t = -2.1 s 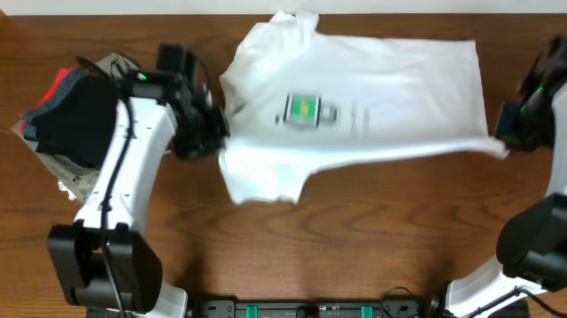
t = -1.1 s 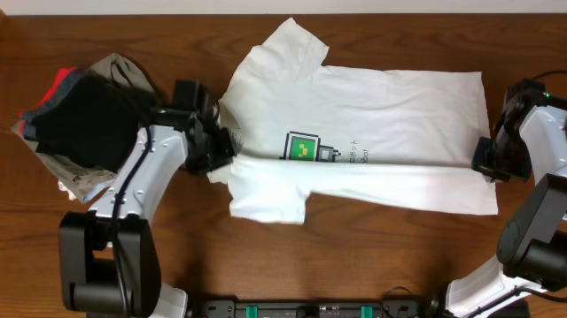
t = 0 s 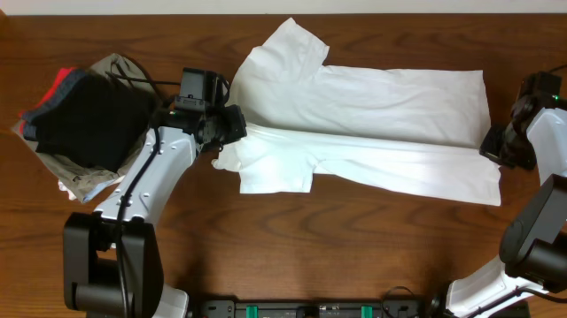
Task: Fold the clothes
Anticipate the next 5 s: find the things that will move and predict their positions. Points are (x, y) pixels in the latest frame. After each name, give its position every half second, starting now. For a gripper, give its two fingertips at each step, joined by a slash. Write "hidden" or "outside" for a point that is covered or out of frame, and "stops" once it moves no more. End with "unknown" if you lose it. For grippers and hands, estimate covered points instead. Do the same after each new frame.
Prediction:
robot's left gripper: (240, 124)/(241, 124) (241, 116)/(242, 116) (237, 127)/(249, 124) (238, 140)/(256, 135) (241, 164)/(259, 158) (239, 173)/(257, 166) (263, 180)/(263, 180) (260, 95)/(261, 94) (258, 108)/(258, 107) (231, 123)/(239, 121) (236, 117)/(244, 115)
robot's right gripper: (499, 162)/(499, 162) (499, 159)/(499, 159) (498, 157)/(499, 157) (490, 158)/(499, 163) (473, 175)/(482, 180) stops

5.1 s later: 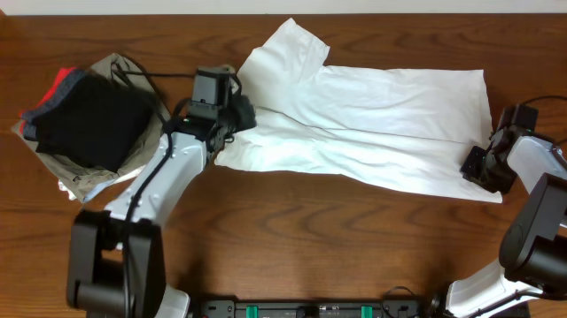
white t-shirt: (355, 119) (354, 120) (348, 130) (342, 144) (343, 154) (343, 161) stops
robot's left gripper: (246, 107)/(250, 106) (269, 133)/(269, 133) (250, 156)/(251, 156) (242, 198)/(244, 196) stops
robot's right gripper: (469, 178)/(479, 183) (469, 178)/(479, 183) (467, 179)/(477, 184) (463, 198)/(471, 203) (467, 205)/(473, 210) (488, 153)/(498, 160) (476, 164)/(485, 170) (475, 164)/(485, 170) (477, 171)/(477, 171) (490, 162)/(490, 162) (488, 164)/(493, 168)

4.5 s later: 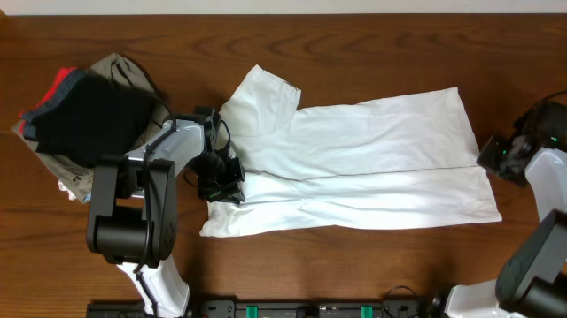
robot's right gripper: (490, 162)/(490, 162) (488, 164)/(493, 168) (476, 179)/(479, 181) (479, 180)/(479, 180) (492, 165)/(492, 165) (495, 146)/(495, 146) (476, 158)/(480, 161) (480, 152)/(488, 157) (475, 165)/(482, 169) (468, 185)/(475, 190) (476, 205)/(482, 209)

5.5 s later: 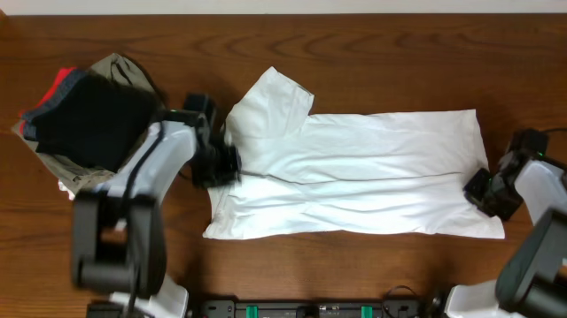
white t-shirt: (350, 169) (350, 169) (350, 169) (350, 169) (351, 171) (351, 172) (351, 173) (352, 175) (354, 185) (354, 197) (356, 204)
robot's left gripper: (236, 182)/(241, 181) (220, 90)/(240, 89) (227, 97)/(246, 97) (246, 105)/(247, 105) (241, 110)/(241, 110) (240, 110)/(241, 110) (240, 111)/(241, 110) (240, 113)/(240, 113) (234, 125)/(235, 125) (230, 159)/(231, 158) (229, 168)/(230, 168)
robot's right gripper: (472, 202)/(477, 206) (467, 160)/(482, 170) (458, 171)/(476, 181) (459, 172)/(478, 181) (473, 132)/(493, 141) (474, 104)/(494, 112) (459, 108)/(478, 115) (471, 123)/(471, 123) (499, 134)/(499, 134) (485, 185)/(485, 185) (510, 201)/(510, 201)

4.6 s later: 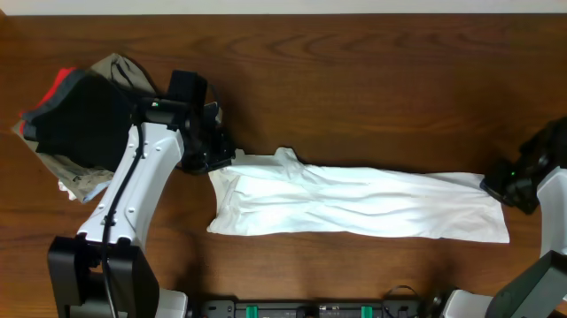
robot's left gripper: (230, 160)/(231, 160) (228, 174)/(229, 174) (227, 190)/(228, 190) (227, 197)/(228, 196) (226, 211)/(227, 211) (226, 211)/(228, 211) (225, 214)/(229, 212) (228, 208)/(231, 207) (238, 179)/(243, 177) (256, 176)/(261, 175) (292, 183)/(311, 186)
robot's right gripper: (492, 191)/(492, 191) (510, 202)/(510, 202) (513, 207)/(513, 207) (508, 212)/(508, 212) (510, 210)/(510, 210) (518, 193)/(519, 194) (503, 195)/(504, 196) (505, 187)/(506, 189) (481, 201)/(485, 205) (475, 206)/(479, 211) (475, 206)/(479, 210)

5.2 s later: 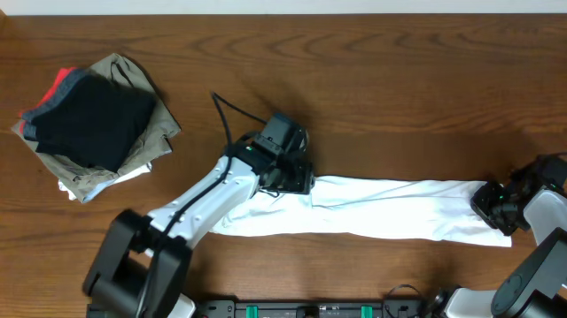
robot's left gripper: (297, 181)/(317, 184) (303, 188)/(307, 188) (324, 203)/(325, 203) (330, 218)/(341, 219) (323, 206)/(334, 209) (294, 210)/(296, 210) (303, 223)/(305, 223) (326, 210)/(329, 210) (333, 212)/(335, 211) (286, 182)/(288, 181) (260, 210)/(263, 209)

